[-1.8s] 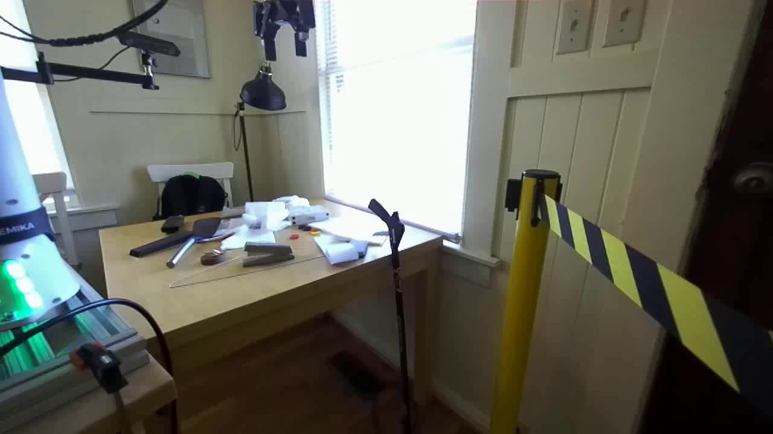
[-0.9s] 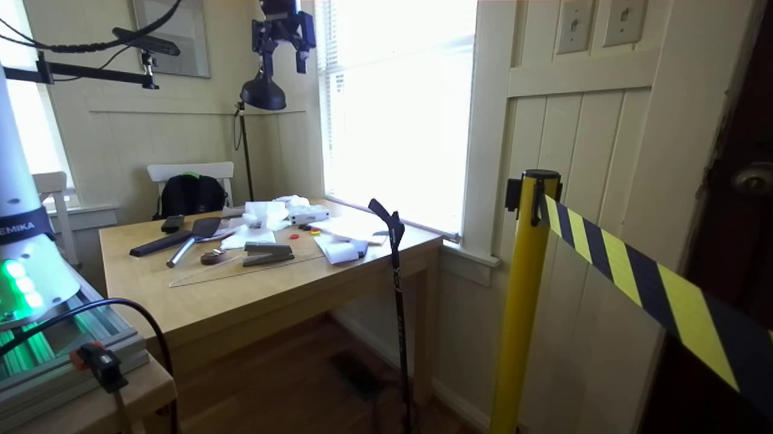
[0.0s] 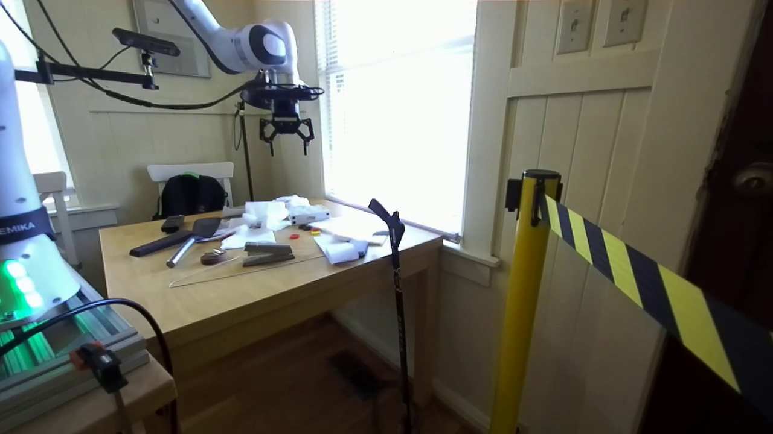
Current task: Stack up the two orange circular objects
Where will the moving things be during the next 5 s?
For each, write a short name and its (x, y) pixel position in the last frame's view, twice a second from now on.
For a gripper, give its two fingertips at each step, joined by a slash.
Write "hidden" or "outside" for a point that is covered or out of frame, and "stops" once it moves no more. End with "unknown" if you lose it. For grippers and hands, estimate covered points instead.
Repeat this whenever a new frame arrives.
gripper: (305, 154)/(275, 155) (307, 155)/(277, 157) (322, 171)/(295, 175) (328, 194)/(303, 198) (331, 202)/(308, 205) (324, 216)/(300, 219) (326, 222)/(303, 225) stops

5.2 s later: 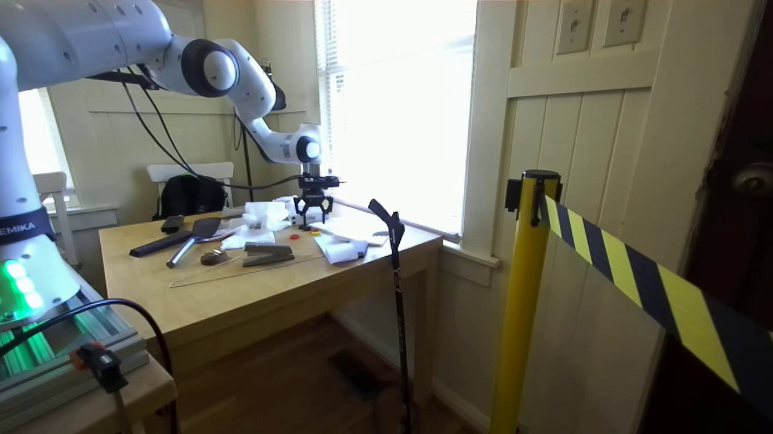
small orange disc: (315, 230) (315, 230) (315, 230) (315, 230) (313, 230) (312, 228) (311, 220) (296, 216) (287, 225) stops
gripper: (323, 223)/(306, 224) (322, 226)/(304, 227) (321, 230)/(304, 231) (320, 228)/(306, 229) (319, 228)/(305, 229) (315, 229)/(310, 229) (314, 220)/(312, 220) (298, 216)/(296, 216) (289, 226)/(287, 225) stops

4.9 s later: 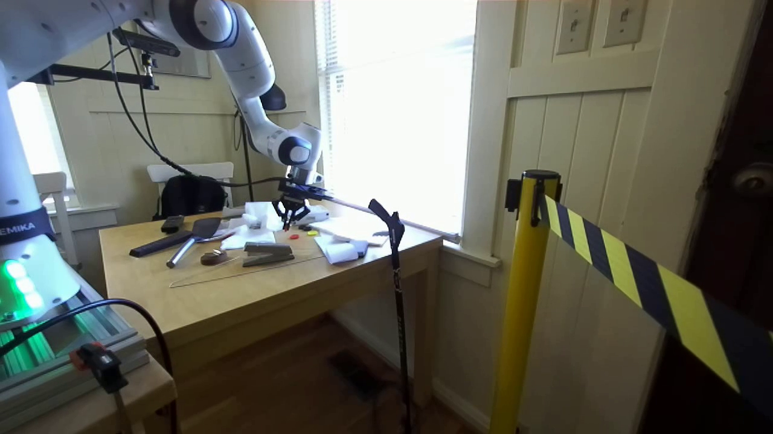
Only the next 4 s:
gripper: (287, 229)/(285, 229) (288, 232)/(286, 231) (291, 232)/(289, 232) (292, 233)/(290, 233) (293, 233)/(291, 233) (295, 234)/(289, 233) (303, 234)/(283, 230) (305, 233)/(282, 230) (311, 231)/(286, 228)

